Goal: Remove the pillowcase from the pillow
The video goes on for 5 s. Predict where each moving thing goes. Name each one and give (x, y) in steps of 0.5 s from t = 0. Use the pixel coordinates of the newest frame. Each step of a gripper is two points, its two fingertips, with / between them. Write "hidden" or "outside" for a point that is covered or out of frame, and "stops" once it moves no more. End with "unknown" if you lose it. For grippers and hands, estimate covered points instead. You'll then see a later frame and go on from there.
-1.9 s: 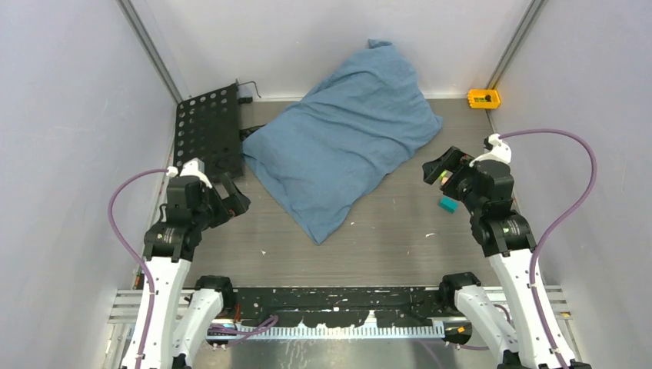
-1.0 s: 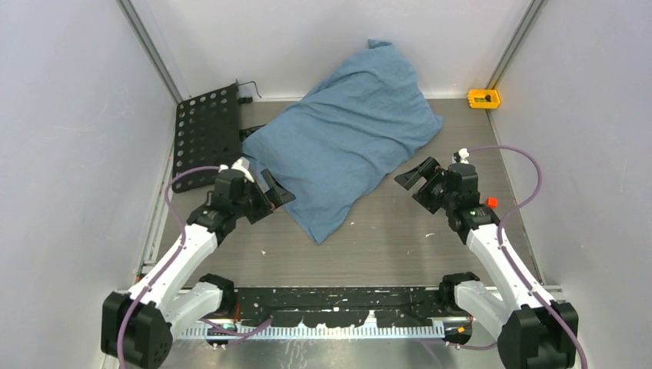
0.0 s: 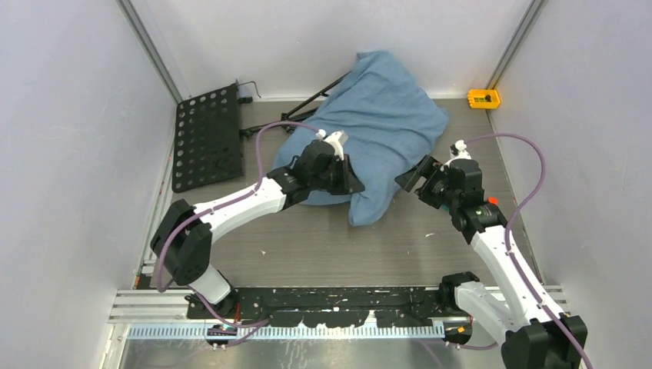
blue pillowcase: (369, 138) (371, 158) (369, 161) (369, 161) (369, 160) (369, 159) (370, 159) (370, 159) (370, 159) (370, 160) (360, 162)
robot's left gripper: (360, 186)/(362, 186) (284, 192)/(310, 186) (266, 211)/(286, 200) (272, 220)/(289, 210) (296, 222)/(307, 214) (308, 211)/(316, 204) (323, 203)/(334, 194) (322, 197)/(335, 186) (314, 193)/(329, 182) (332, 186)/(333, 185) (320, 172)/(322, 171)
robot's right gripper: (396, 179)/(414, 190) (353, 199)/(374, 192) (330, 212)/(344, 198) (331, 198)/(331, 198) (321, 179)/(321, 179) (324, 175)/(324, 175) (325, 178)/(325, 178) (334, 178)/(334, 177) (335, 178)/(335, 178) (334, 180)/(347, 175) (339, 204)/(359, 191)

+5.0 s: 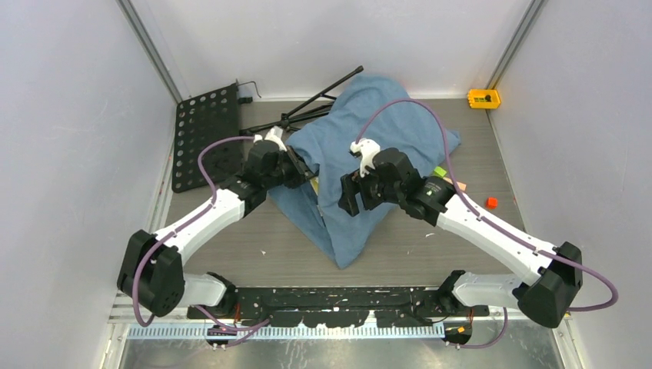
blue pillowcase: (360, 162) (351, 170) (344, 180) (343, 180) (342, 180) (343, 176) (341, 176) (343, 172) (345, 170) stops
white pillow with yellow edge: (356, 166) (347, 173) (339, 182) (338, 182) (336, 182) (333, 184) (332, 184) (332, 181) stops
green block: (439, 171) (437, 178) hidden hidden hidden hidden hidden (437, 188) (435, 190) hidden hidden
robot's left gripper: (320, 172)/(321, 171) (315, 174)/(317, 173) (305, 180)/(306, 180) (303, 183)/(305, 182) (297, 181)/(298, 180) (289, 187)/(290, 186) (287, 185)/(288, 184) (289, 179)/(290, 179) (286, 171)/(287, 170) (278, 158)/(278, 158) (279, 167)/(279, 166)
robot's right gripper: (339, 205)/(359, 192) (360, 199)/(360, 199) (342, 207)/(362, 195) (334, 217)/(341, 211) (349, 199)/(349, 199) (386, 181)/(386, 181) (367, 190)/(387, 185) (337, 227)/(357, 215) (344, 231)/(345, 231) (361, 237)/(362, 237) (372, 203)/(389, 197)

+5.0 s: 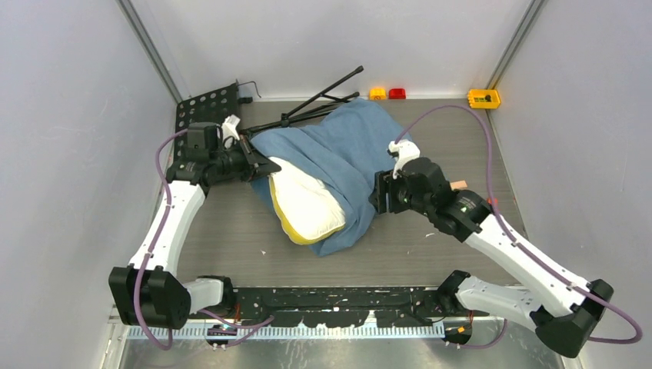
blue pillowcase: (344, 168) (346, 169) (348, 170) (352, 173) (353, 173) (354, 173) (354, 174) (360, 174) (365, 179) (365, 185) (361, 199)
white pillow with yellow edge: (330, 178) (332, 180) (333, 181) (337, 183) (338, 181) (339, 182) (340, 182) (343, 183) (340, 187) (334, 197) (331, 224)
robot's left gripper: (279, 168)/(280, 167) (282, 169)/(283, 168) (283, 171)/(284, 170) (256, 169)/(272, 158) (250, 183)/(267, 177) (255, 175)/(268, 169) (259, 162)/(260, 161) (260, 157)/(261, 157) (291, 157)/(292, 156) (271, 141)/(289, 129) (235, 172)/(257, 152)
robot's right gripper: (369, 199)/(388, 193) (304, 209)/(327, 190) (292, 209)/(299, 202) (315, 203)/(316, 202) (322, 195)/(322, 195) (325, 197)/(326, 197) (330, 198)/(331, 198) (336, 197)/(336, 197) (331, 195)/(331, 194) (324, 203)/(325, 203) (302, 214)/(325, 200)

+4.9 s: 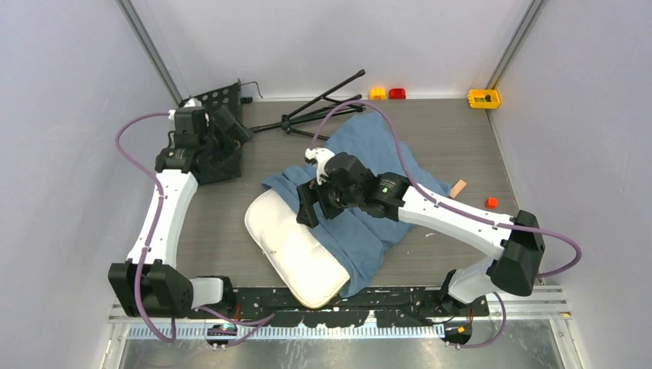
blue pillowcase: (361, 199) (361, 199) (361, 199) (364, 200) (373, 190) (371, 186) (363, 186) (360, 186) (360, 186) (360, 186) (357, 180)
white pillow with yellow edge: (331, 224) (331, 224) (331, 224) (331, 221) (324, 208) (318, 201) (310, 202) (308, 204) (308, 204) (308, 204) (305, 198)
robot's left gripper: (232, 155)/(254, 134) (255, 226)/(273, 205) (262, 251)/(282, 230) (276, 234)/(277, 234) (262, 210)/(263, 210) (252, 190)/(253, 190) (241, 191)/(261, 180) (232, 218)/(259, 201) (255, 252)/(281, 237) (253, 256)/(277, 238) (271, 239)/(271, 238)
robot's right gripper: (299, 219)/(320, 205) (311, 206)/(335, 190) (320, 206)/(328, 201) (342, 191)/(342, 191) (403, 163)/(403, 163) (397, 157)/(402, 158) (389, 154)/(414, 162) (382, 180)/(407, 186) (331, 216)/(359, 212) (340, 217)/(361, 215) (353, 214)/(354, 214)

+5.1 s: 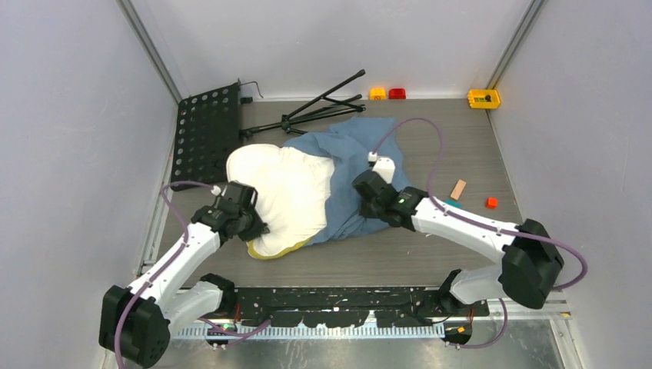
blue pillowcase: (357, 178) (367, 166) (383, 167) (372, 182) (368, 187) (368, 188) (368, 191) (373, 190) (380, 182) (387, 109) (398, 156)
white pillow with yellow edge: (304, 196) (297, 173) (296, 168) (290, 176) (288, 180) (288, 180) (288, 182) (290, 175) (293, 170) (296, 110) (308, 164)
robot's left gripper: (264, 231)/(265, 230) (237, 192)/(239, 191) (229, 187)/(231, 186) (232, 189)/(236, 186) (228, 179)/(259, 168) (224, 160)/(255, 153) (236, 164)/(252, 161) (240, 159)/(241, 158) (236, 156)/(237, 155) (239, 106)/(240, 106) (220, 194)/(248, 184)
robot's right gripper: (365, 205)/(365, 206) (407, 180)/(407, 180) (432, 172)/(432, 172) (400, 175)/(423, 182) (365, 166)/(390, 166) (331, 163)/(355, 157) (342, 150)/(344, 149) (400, 135)/(401, 135) (418, 131)/(418, 131) (424, 58)/(424, 58) (420, 168)/(427, 175)

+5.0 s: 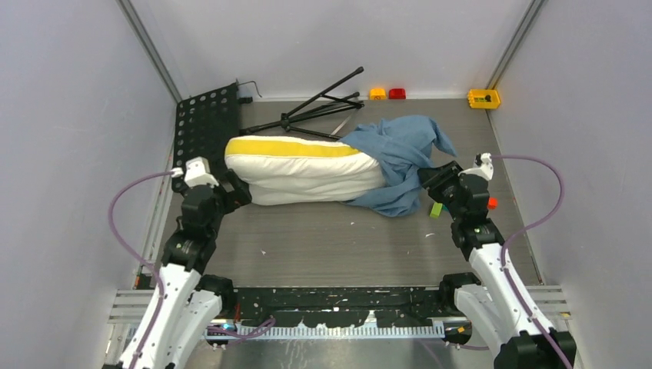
blue pillowcase: (399, 162) (399, 173) (395, 210) (395, 248) (393, 247) (375, 226) (344, 192) (342, 199) (340, 200) (341, 199) (366, 192)
white pillow with yellow edge: (310, 170) (310, 189) (317, 227) (326, 253) (324, 251) (306, 234) (275, 211) stops
robot's left gripper: (217, 192)/(246, 182) (222, 145)/(252, 141) (255, 170)/(284, 171) (247, 225)/(276, 216) (259, 239)/(280, 228) (235, 209)/(235, 209) (208, 205)/(213, 200) (216, 200)/(240, 183) (240, 225)/(259, 210) (240, 234)/(256, 219) (240, 232)/(254, 218)
robot's right gripper: (421, 170)/(428, 176) (422, 168)/(438, 179) (425, 149)/(447, 162) (389, 189)/(415, 197) (385, 225)/(398, 225) (407, 175)/(407, 175) (417, 160)/(432, 168) (344, 182)/(372, 177) (294, 201)/(320, 190) (307, 191)/(310, 190) (385, 155)/(385, 155)

